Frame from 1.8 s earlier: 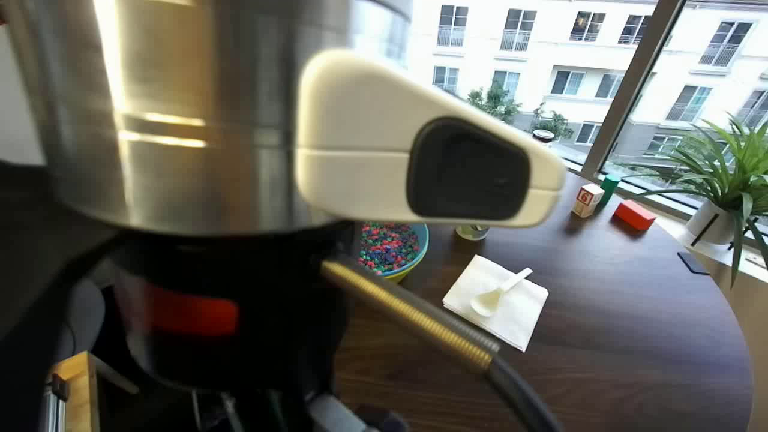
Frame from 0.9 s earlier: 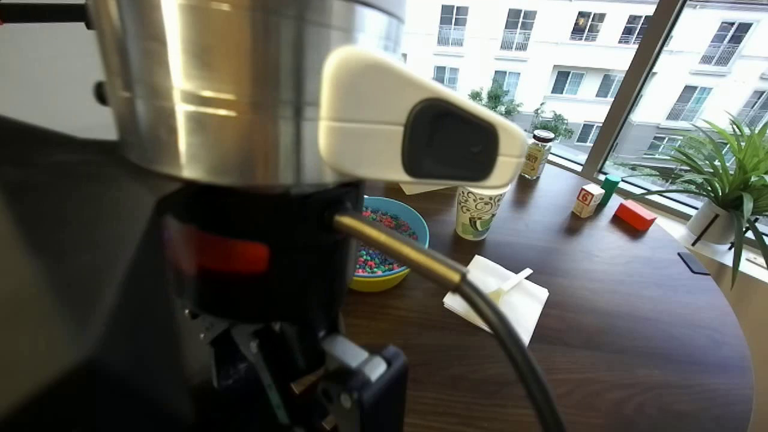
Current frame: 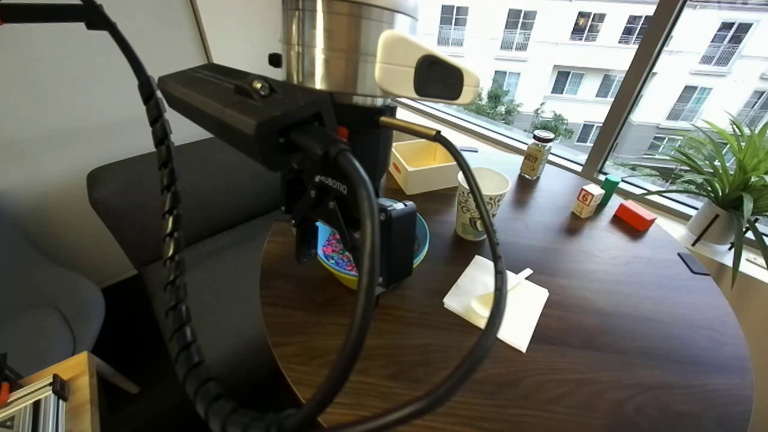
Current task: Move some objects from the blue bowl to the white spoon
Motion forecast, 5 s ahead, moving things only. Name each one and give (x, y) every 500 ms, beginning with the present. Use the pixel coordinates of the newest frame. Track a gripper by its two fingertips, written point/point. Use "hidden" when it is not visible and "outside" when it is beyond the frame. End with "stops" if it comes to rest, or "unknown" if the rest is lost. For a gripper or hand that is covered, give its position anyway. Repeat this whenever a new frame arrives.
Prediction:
gripper: (367, 312)/(310, 265) (369, 309)/(312, 263) (389, 246)/(341, 221) (384, 251)/(346, 225) (391, 248)/(355, 221) (392, 248)/(356, 222) (400, 248)/(370, 225) (393, 244)/(384, 237) (395, 238)/(391, 235) (402, 227)/(398, 224) (432, 237)/(427, 233)

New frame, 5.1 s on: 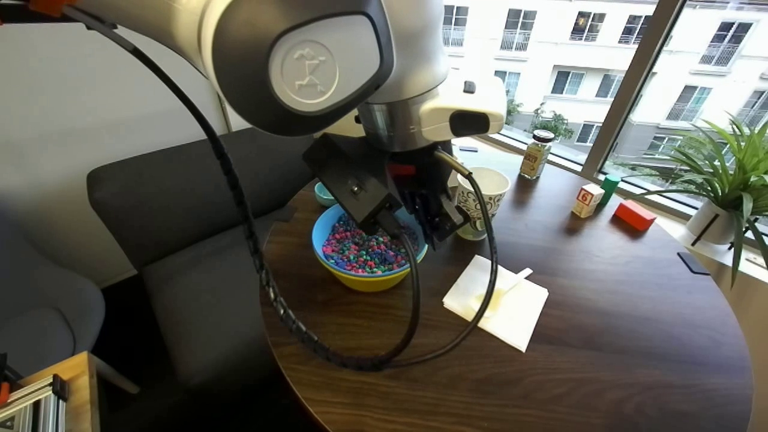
gripper: (440, 248)/(435, 243) (453, 268)/(448, 263) (473, 294)/(468, 288) (487, 293)/(482, 289) (492, 296)/(487, 291) (497, 302)/(480, 287) (517, 293)/(472, 259) (489, 254)/(444, 221) (441, 238)/(401, 204) (416, 245)/(380, 210) (404, 249)/(384, 229)

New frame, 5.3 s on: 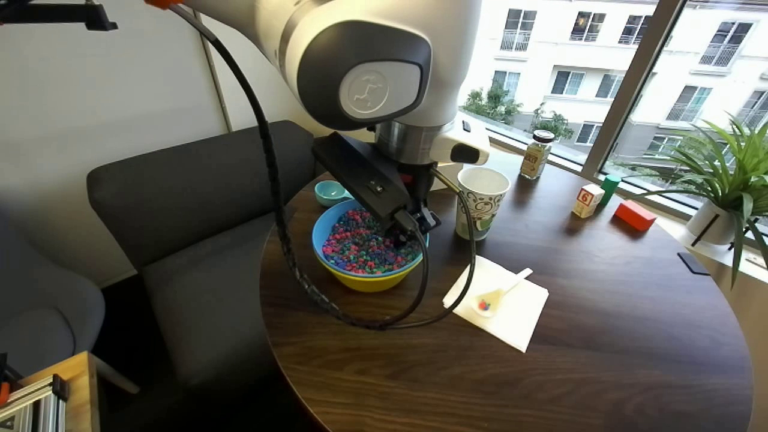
small colorful beads: (396, 246) (396, 246) (397, 238) (399, 229) (412, 233) hidden hidden hidden hidden hidden hidden
gripper: (400, 247)/(391, 238) (398, 244)/(395, 242) (402, 231)/(399, 228) (401, 230)/(399, 228) (418, 235)/(415, 233) (477, 282)/(473, 279) (481, 303)/(478, 300) (491, 305)/(487, 302) (490, 301)/(486, 298) (497, 309)/(477, 292) (522, 300)/(475, 262)

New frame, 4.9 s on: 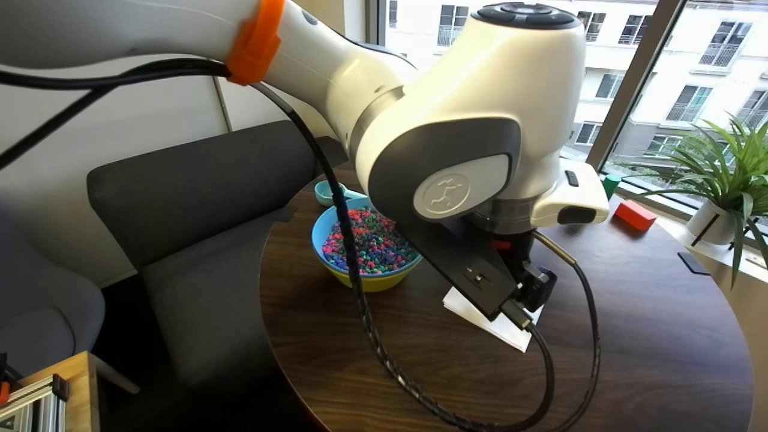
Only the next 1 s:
gripper: (514, 308)/(474, 275) (529, 273)/(482, 234) (509, 255)/(473, 216)

